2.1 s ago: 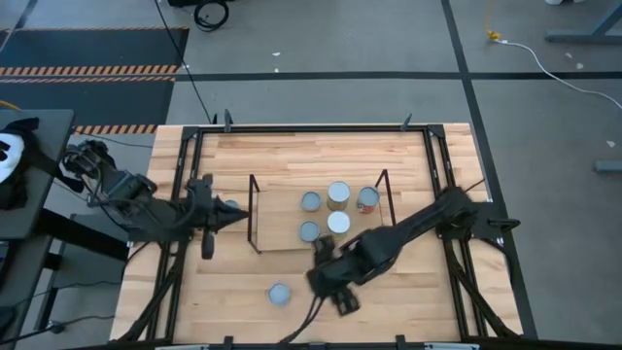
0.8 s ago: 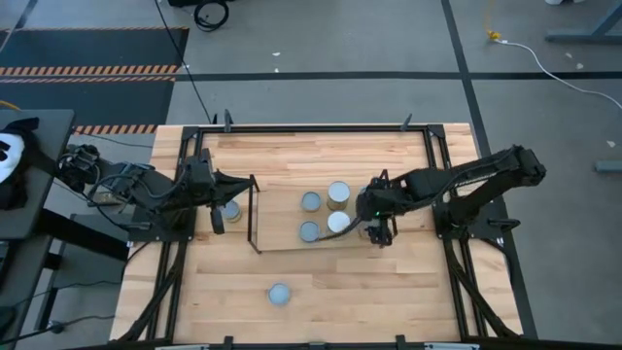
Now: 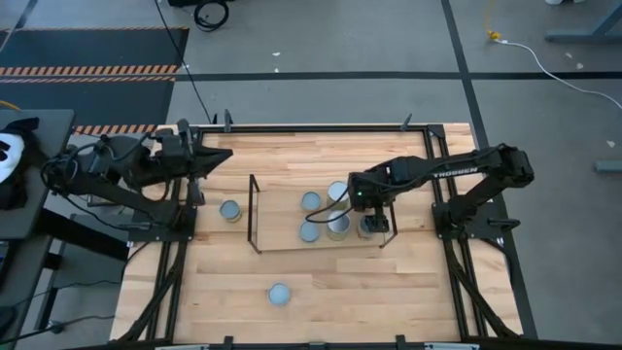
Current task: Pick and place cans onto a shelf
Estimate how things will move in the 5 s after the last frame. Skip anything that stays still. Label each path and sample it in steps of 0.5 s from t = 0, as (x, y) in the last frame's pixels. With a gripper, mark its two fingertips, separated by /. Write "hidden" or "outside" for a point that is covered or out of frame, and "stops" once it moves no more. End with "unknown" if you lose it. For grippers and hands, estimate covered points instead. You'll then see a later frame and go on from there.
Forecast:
robot's left gripper: (234, 153)/(234, 153) (236, 157)/(236, 157) (241, 229)/(241, 229) (205, 216)/(207, 219) (192, 198)/(205, 209) (210, 183)/(220, 192) (218, 170)/(225, 177) (221, 187)/(227, 194) (221, 192)/(229, 197) (218, 203)/(227, 207) (235, 203)/(237, 204)
robot's right gripper: (366, 221)/(365, 200) (364, 219)/(364, 197) (336, 238)/(332, 211) (331, 275)/(326, 248) (322, 258)/(320, 232) (314, 244)/(313, 219) (318, 245)/(319, 221) (318, 243)/(322, 219) (318, 240)/(322, 216) (323, 246)/(325, 222) (323, 247)/(325, 223)

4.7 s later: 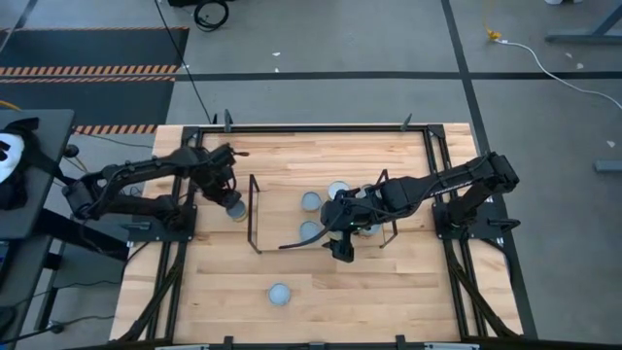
yellow-labelled can: (236, 211) (241, 209) (242, 187) (257, 186) (275, 191) (285, 195) stops
robot's left gripper: (224, 203)/(231, 206) (237, 203)/(238, 204) (240, 182)/(241, 182) (236, 160)/(237, 161) (269, 169)/(269, 170) (283, 185)/(283, 186) (279, 185)/(279, 186) (281, 180)/(281, 185) (279, 180)/(279, 190) (275, 236)/(275, 248) (253, 279)/(257, 292)
robot's right gripper: (323, 247)/(325, 223) (323, 247)/(326, 223) (326, 245)/(329, 221) (331, 242)/(333, 218) (333, 243)/(335, 219) (333, 244)/(335, 219) (333, 244)/(335, 220) (331, 245)/(334, 221) (332, 246)/(334, 222) (336, 253)/(336, 230) (332, 256)/(331, 231)

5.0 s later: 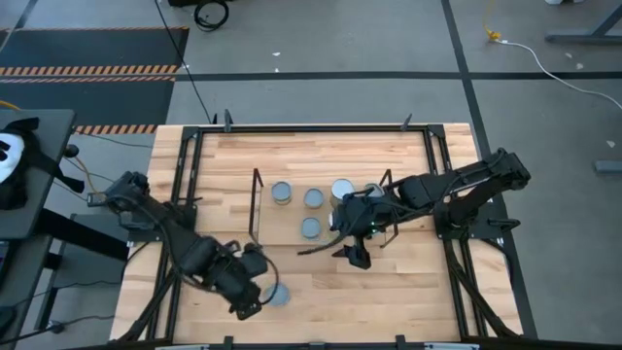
red-and-white-labelled can: (279, 294) (279, 294) (279, 294) (286, 275) (293, 256) (299, 237) (294, 232) (289, 227) (286, 225) stops
robot's left gripper: (253, 279)/(257, 292) (260, 285)/(270, 296) (270, 281)/(278, 290) (273, 288)/(276, 291) (279, 277)/(279, 277) (297, 227)/(298, 227) (279, 213)/(279, 214) (289, 209)/(289, 211) (282, 215)/(282, 217) (282, 213)/(282, 215) (282, 208)/(282, 215)
robot's right gripper: (332, 256)/(331, 231) (332, 262)/(335, 237) (341, 284)/(346, 260) (343, 287)/(348, 262) (343, 290)/(347, 266) (340, 292)/(344, 268) (333, 278)/(334, 254) (327, 217)/(324, 192) (326, 204)/(322, 178) (322, 197)/(318, 172) (323, 199)/(319, 174)

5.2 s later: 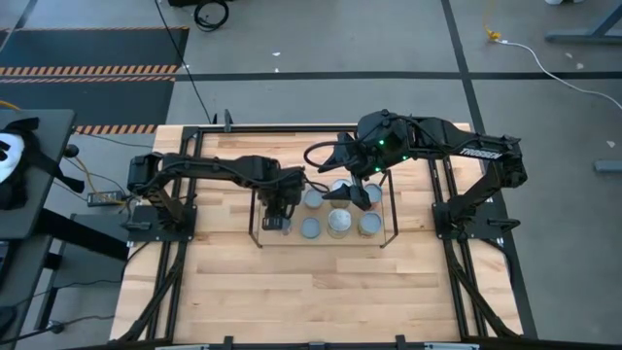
robot's left gripper: (282, 206)/(282, 216) (288, 198)/(288, 208) (278, 168)/(279, 177) (258, 140)/(260, 147) (248, 141)/(249, 145) (231, 145)/(231, 147) (233, 157)/(233, 160) (233, 175)/(232, 178) (228, 184)/(227, 187) (237, 183)/(236, 186) (220, 182)/(220, 185)
robot's right gripper: (323, 199)/(319, 174) (325, 197)/(321, 171) (336, 178)/(335, 153) (334, 178)/(332, 155) (343, 167)/(342, 151) (356, 168)/(355, 164) (351, 194)/(350, 188) (368, 202)/(366, 196) (393, 197)/(390, 192) (428, 189)/(424, 184) (437, 187)/(433, 182)

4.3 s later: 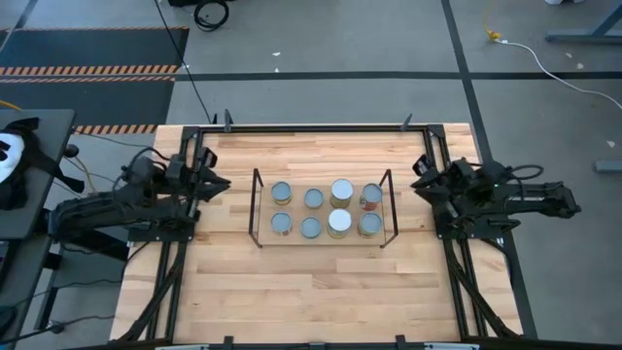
robot's left gripper: (231, 183)/(230, 186) (228, 180)/(227, 183) (222, 186)/(221, 188) (225, 200)/(224, 203) (231, 214)/(229, 216) (227, 233)/(225, 236) (242, 208)/(241, 211) (247, 201)/(247, 203) stops
robot's right gripper: (410, 191)/(407, 185) (439, 188)/(435, 183) (430, 183)/(427, 178) (414, 193)/(411, 188) (401, 217)/(398, 212) (428, 249)/(422, 246) (415, 246)/(410, 242) (393, 216)/(391, 211) (392, 215)/(390, 210) (390, 210)/(389, 205) (390, 210)/(389, 205)

